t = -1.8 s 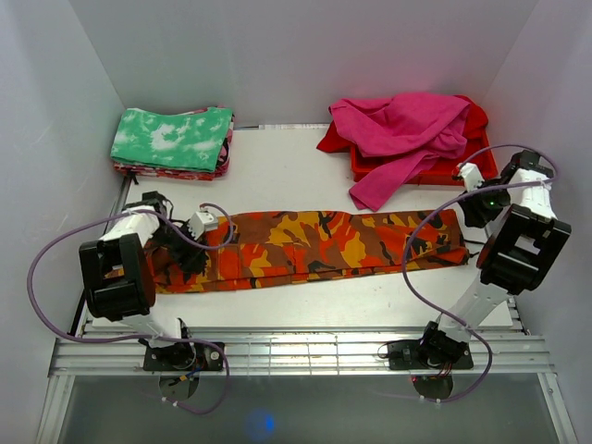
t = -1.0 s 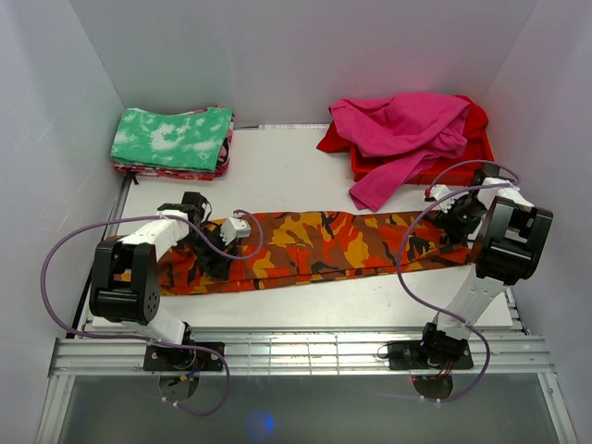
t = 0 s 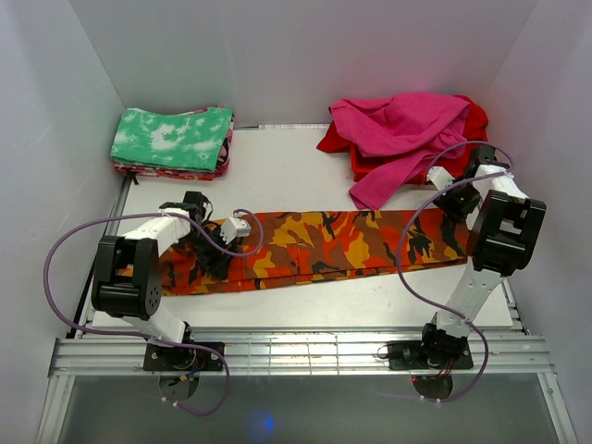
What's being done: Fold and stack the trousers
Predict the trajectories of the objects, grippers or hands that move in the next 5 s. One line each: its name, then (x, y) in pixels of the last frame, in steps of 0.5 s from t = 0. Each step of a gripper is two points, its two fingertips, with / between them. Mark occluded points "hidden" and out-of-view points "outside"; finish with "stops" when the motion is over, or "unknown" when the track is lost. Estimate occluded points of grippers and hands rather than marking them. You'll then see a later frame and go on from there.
robot's left gripper: (220, 265)/(227, 278) (220, 263)/(231, 279) (224, 272)/(230, 287) (217, 256)/(224, 270) (230, 279)/(232, 285) (231, 279)/(234, 286) (231, 278)/(234, 285) (230, 274)/(235, 287) (229, 269)/(233, 279) (230, 263)/(235, 277) (230, 263)/(232, 269)
robot's right gripper: (454, 221)/(462, 209) (447, 221)/(456, 207) (430, 257)/(433, 251) (430, 253)/(434, 246) (398, 265)/(399, 264) (368, 274)/(368, 274) (362, 269)/(362, 269) stops

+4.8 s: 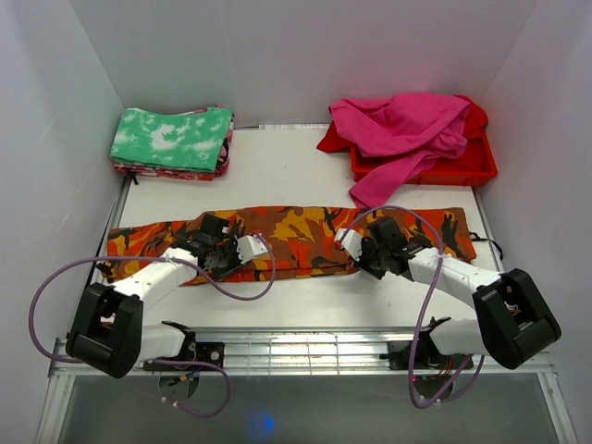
orange camouflage trousers: (286, 244) (285, 244) (285, 243) (285, 242) (284, 240) (284, 239) (284, 239) (283, 242) (282, 245) (281, 249) (278, 257)
robot's left gripper: (230, 263)/(233, 270) (228, 270)/(229, 274) (227, 277)/(228, 280) (233, 267)/(234, 270) (234, 265)/(235, 268) (234, 265)/(235, 267) (234, 265)/(235, 267) (234, 265)/(235, 267) (233, 264)/(234, 266) (227, 278)/(228, 280) (224, 287)/(224, 289)
robot's right gripper: (365, 269)/(365, 269) (365, 269)/(365, 269) (382, 269)/(385, 263) (457, 260)/(472, 256) (446, 254)/(469, 255) (450, 242)/(473, 246) (445, 236)/(465, 243) (444, 242)/(463, 249) (446, 244)/(467, 250) (447, 244)/(469, 251) (453, 246)/(476, 251)

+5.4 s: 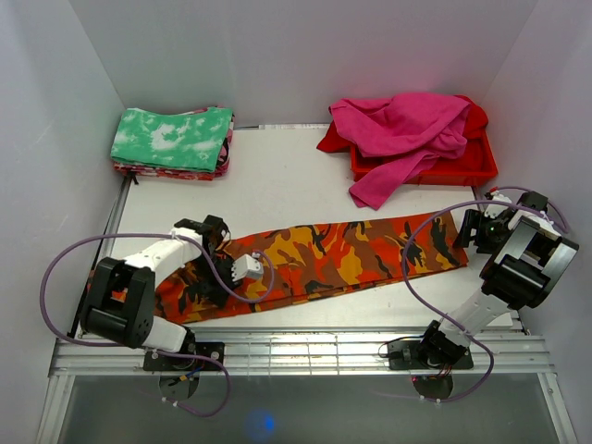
robot's left gripper: (223, 305)/(223, 307) (226, 304)/(226, 306) (245, 247)/(254, 273) (221, 226)/(232, 232) (231, 238)/(231, 238) (235, 282)/(235, 282) (236, 272)/(238, 282) (236, 222)/(246, 233) (251, 244)/(260, 251) (254, 249)/(254, 249) (244, 226)/(252, 232)
robot's right gripper: (455, 246)/(477, 251) (445, 241)/(460, 242) (402, 226)/(413, 220) (341, 213)/(347, 205) (310, 201)/(316, 193) (293, 208)/(297, 203) (291, 256)/(292, 253) (296, 263)/(298, 259) (294, 263)/(295, 260) stops

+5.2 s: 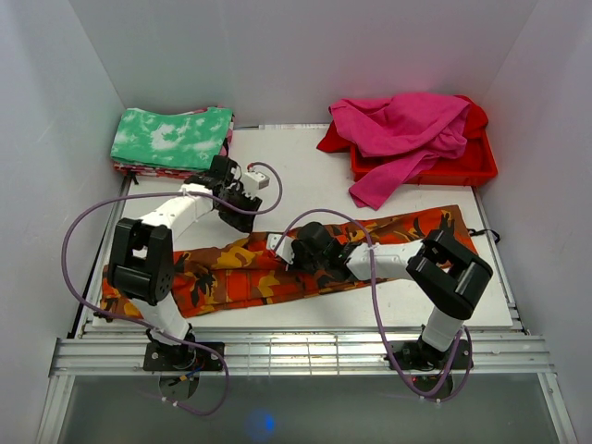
robot's left gripper: (242, 224)/(252, 231) (237, 276)/(237, 276) (236, 273)/(242, 278) (225, 245)/(236, 251) (227, 261)/(237, 267) (228, 268)/(228, 268) (229, 265)/(229, 265) (226, 246)/(226, 246) (225, 231)/(226, 232) (231, 254)/(231, 254) (232, 254)/(233, 255)
robot's right gripper: (293, 262)/(293, 262) (292, 261)/(292, 261) (281, 264)/(281, 261) (275, 268)/(276, 267) (275, 267)/(275, 266) (276, 267)/(278, 261) (303, 274)/(304, 270) (306, 272)/(306, 272) (305, 268)/(305, 267) (291, 267)/(293, 259) (252, 300)/(252, 287)

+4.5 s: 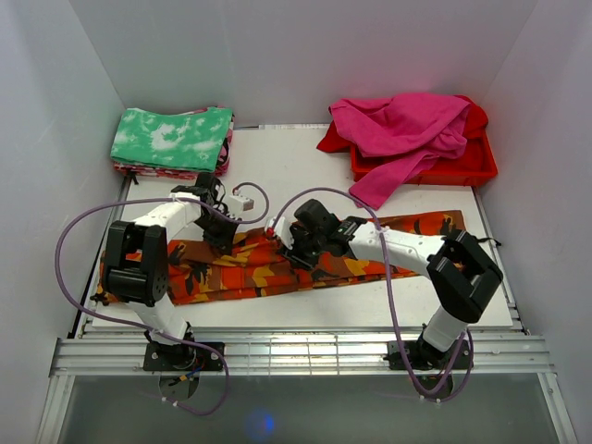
robot's left gripper: (231, 254)/(231, 254) (232, 254)/(233, 255) (233, 254)/(234, 255) (231, 248)/(237, 250) (232, 232)/(240, 235) (235, 238)/(235, 238) (235, 238)/(235, 238) (235, 238)/(235, 238) (235, 237)/(235, 237) (228, 232)/(238, 236) (221, 289)/(221, 289)
robot's right gripper: (291, 267)/(293, 259) (252, 300)/(252, 287) (249, 289)/(251, 274) (253, 288)/(253, 285) (253, 287)/(253, 287) (253, 287)/(253, 287) (253, 292)/(253, 292) (254, 303)/(254, 293) (267, 236)/(273, 225) (268, 264)/(272, 258) (265, 267)/(270, 259)

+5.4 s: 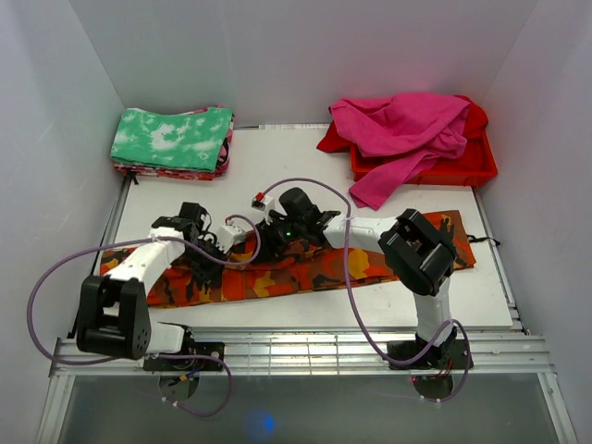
orange camouflage trousers: (282, 262) (282, 261) (280, 265) (279, 266) (279, 262) (278, 254) (278, 242) (277, 240) (279, 235) (290, 237) (298, 238)
robot's left gripper: (220, 285)/(220, 285) (218, 224)/(229, 228) (212, 257)/(219, 259) (212, 258)/(227, 263) (217, 260)/(217, 260) (217, 235)/(217, 235) (222, 232)/(222, 232) (221, 232)/(221, 232) (206, 195)/(210, 196) (185, 193)/(201, 196) (214, 245)/(220, 253)
robot's right gripper: (250, 262)/(256, 256) (248, 272)/(252, 268) (244, 278)/(246, 276) (245, 275)/(246, 274) (260, 282)/(271, 260) (299, 278)/(301, 273) (323, 260)/(327, 253) (327, 250)/(330, 245) (325, 246)/(327, 244) (337, 262)/(339, 258) (357, 256)/(361, 246)

